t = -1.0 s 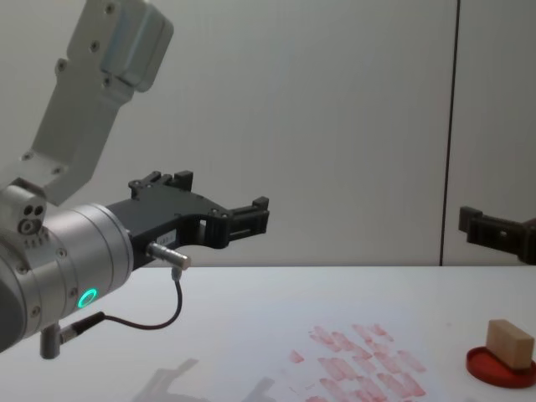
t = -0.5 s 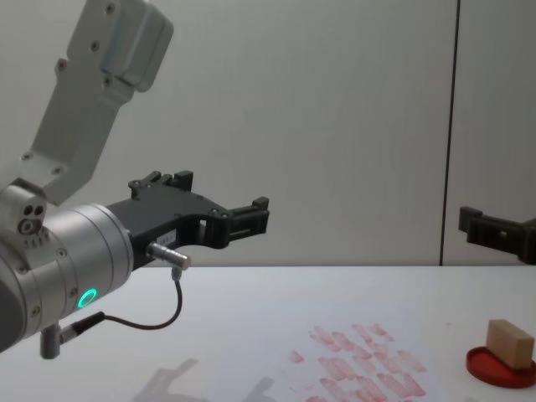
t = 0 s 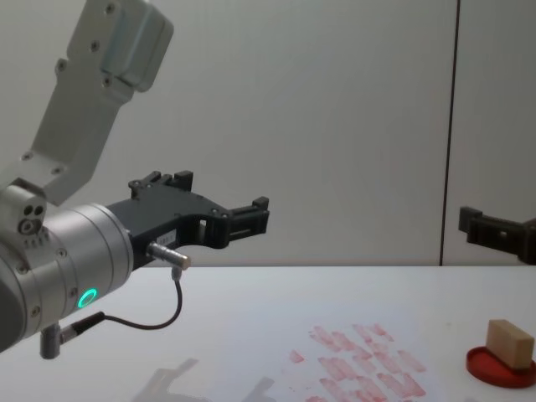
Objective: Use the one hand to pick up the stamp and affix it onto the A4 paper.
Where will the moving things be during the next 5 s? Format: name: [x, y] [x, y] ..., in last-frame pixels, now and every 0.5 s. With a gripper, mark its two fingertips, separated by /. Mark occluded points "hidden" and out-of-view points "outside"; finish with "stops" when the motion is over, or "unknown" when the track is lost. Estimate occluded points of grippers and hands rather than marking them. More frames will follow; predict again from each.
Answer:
wooden block stamp: [510, 344] [510, 344] [510, 344] [510, 344] [510, 345] [509, 347] [506, 341] [501, 321] [485, 273] [443, 243] [407, 268]
right gripper: [465, 219]/[534, 209] [473, 239]/[534, 228] [487, 281]/[534, 269] [479, 308]/[534, 296] [481, 325]/[519, 322] [485, 334]/[504, 332] [482, 330]/[502, 327] [478, 309]/[497, 307] [462, 261]/[482, 258] [422, 232]/[443, 228] [388, 259]/[408, 255]

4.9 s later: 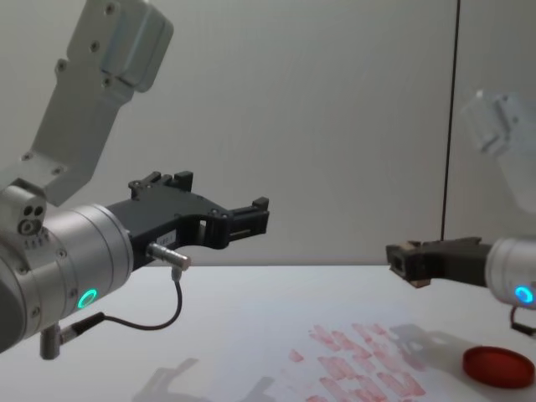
wooden block stamp: [411, 264] [391, 287] [381, 301] [378, 306] [376, 305] [374, 301] [367, 268] [373, 202] [425, 224] [473, 287] [494, 335]
right gripper: [391, 255]/[412, 250] [373, 279]/[394, 275] [363, 292]/[384, 288] [360, 297]/[380, 293] [358, 297]/[378, 293] [357, 294]/[377, 289] [350, 261]/[370, 257] [356, 194]/[375, 190] [407, 214]/[428, 210] [452, 277]/[475, 273] [472, 319]/[498, 314]

